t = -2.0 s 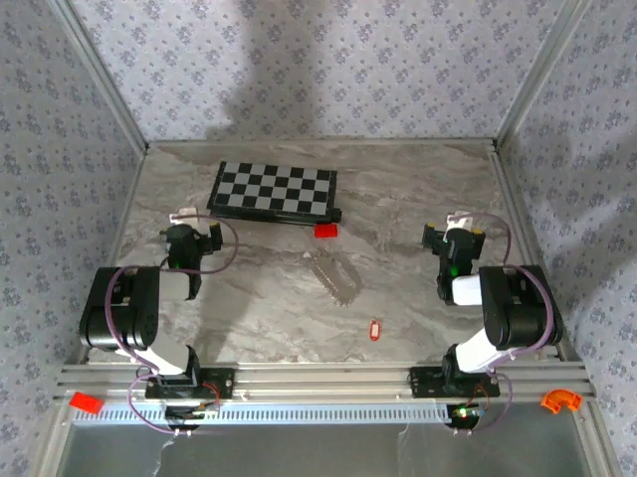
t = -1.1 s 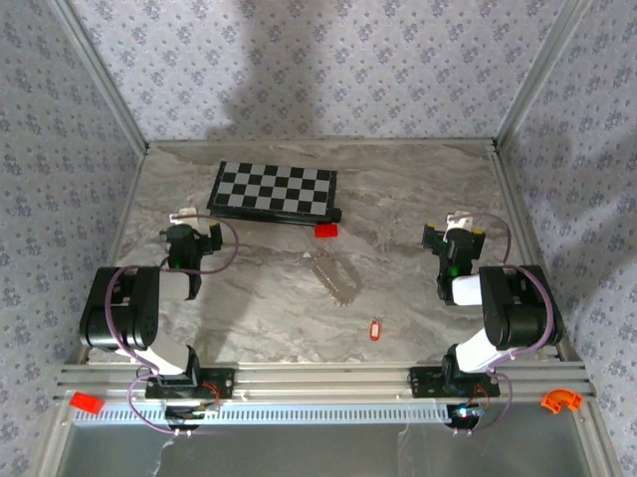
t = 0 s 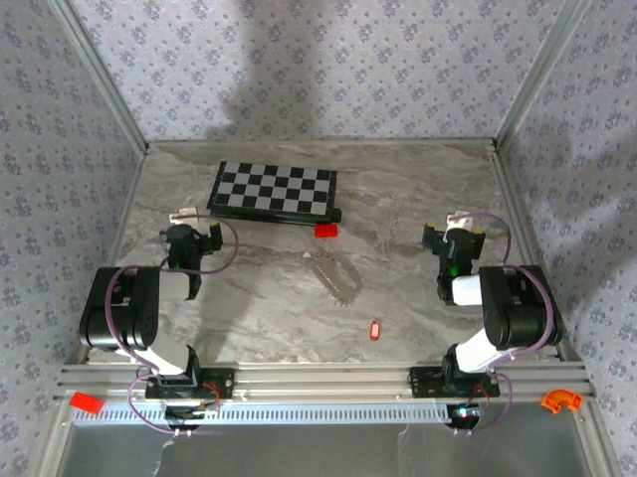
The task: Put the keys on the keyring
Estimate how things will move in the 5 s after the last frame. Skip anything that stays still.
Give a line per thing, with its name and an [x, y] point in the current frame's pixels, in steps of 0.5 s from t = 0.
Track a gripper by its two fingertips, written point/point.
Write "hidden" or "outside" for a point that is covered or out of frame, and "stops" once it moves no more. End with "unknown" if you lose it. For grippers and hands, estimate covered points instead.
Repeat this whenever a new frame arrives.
robot's left gripper: [175, 230]/[209, 225] [175, 230]/[209, 225] [175, 230]/[209, 225] [174, 223]/[210, 219] [209, 224]/[243, 220] [279, 262]/[306, 269] [326, 283]/[346, 293] [352, 290]/[363, 298] [348, 293]/[357, 300] stops
robot's right gripper: [436, 225]/[471, 231] [436, 225]/[471, 231] [436, 225]/[471, 231] [432, 217]/[468, 221] [408, 221]/[446, 226] [373, 267]/[406, 265] [388, 288]/[416, 292] [413, 274]/[440, 285] [418, 271]/[443, 283] stops

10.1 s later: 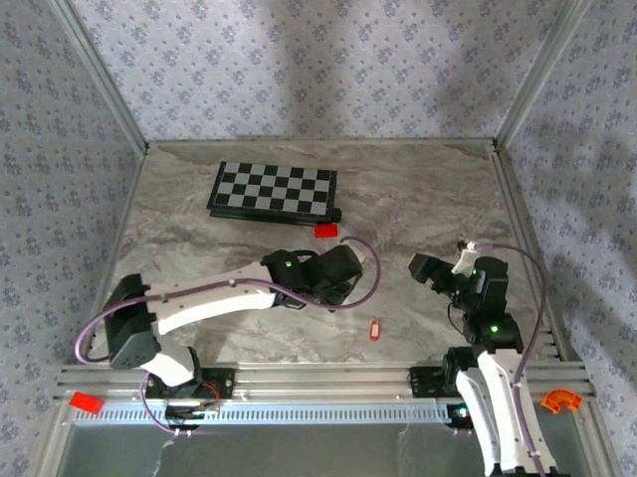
metal keyring plate with rings: hidden [322, 289] [323, 296] [323, 307] [324, 314] [332, 308] [330, 313] [326, 317] [327, 318] [328, 321] [332, 314]
robot's left gripper: [336, 282]/[336, 282] [321, 269]/[321, 269] [325, 275]/[325, 275] [325, 283]/[325, 283] [330, 288]/[330, 289] [333, 289]/[333, 290] [332, 296]/[332, 297] stops
robot's right gripper: [413, 256]/[435, 264] [366, 274]/[379, 261] [349, 296]/[354, 275] [338, 299]/[340, 283] [340, 304]/[342, 287] [338, 303]/[341, 287] [336, 301]/[337, 294] [332, 305]/[335, 295] [330, 301]/[331, 300] [337, 298]/[337, 298] [336, 296]/[336, 296]

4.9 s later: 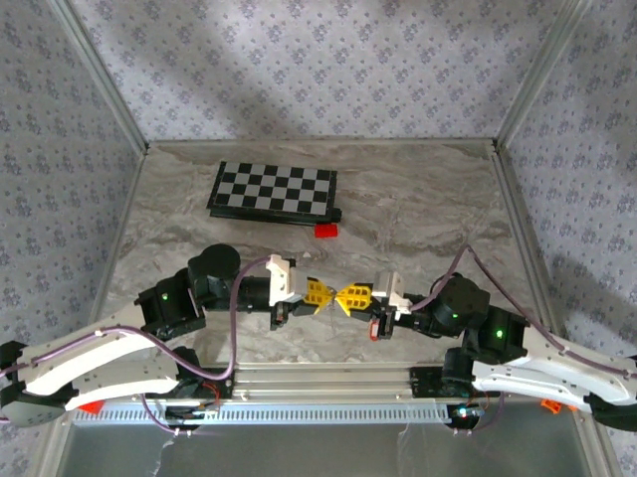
robot's left gripper: [331, 296]/[331, 296] [331, 295]/[331, 295] [332, 296]/[332, 296] [317, 277]/[320, 300] [328, 282]/[327, 301] [341, 290]/[340, 306] [341, 289]/[340, 300] [343, 293]/[343, 294] [339, 292]/[339, 293] stops
robot's right gripper: [336, 297]/[336, 296] [334, 297]/[334, 295] [333, 298]/[333, 297] [339, 301]/[339, 300] [345, 297]/[345, 296] [346, 295]/[346, 294] [347, 295]/[347, 294] [346, 296]/[346, 295] [352, 297]/[355, 284] [347, 301]/[349, 289] [345, 297]/[347, 287]

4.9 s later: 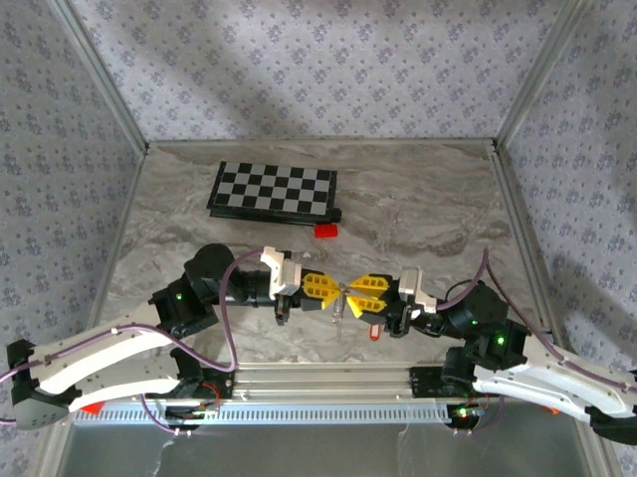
metal keyring plate with rings: [340, 311] [340, 308] [345, 313] [337, 321] [329, 322] [324, 311] [319, 301] [323, 301] [323, 297] stops
robot's left gripper: [339, 289]/[339, 290] [340, 289]/[340, 289] [338, 288]/[338, 293] [339, 295]/[339, 302] [338, 299]/[338, 299] [335, 281]/[335, 281] [323, 272]/[323, 273] stops
robot's right gripper: [346, 298]/[348, 286] [343, 294]/[344, 290] [343, 294]/[343, 293] [340, 301]/[340, 300] [341, 303]/[341, 301] [352, 300]/[367, 269] [372, 291]/[395, 286] [380, 317]/[397, 319] [378, 314]/[391, 317] [377, 316]/[385, 318] [378, 319]/[382, 320]

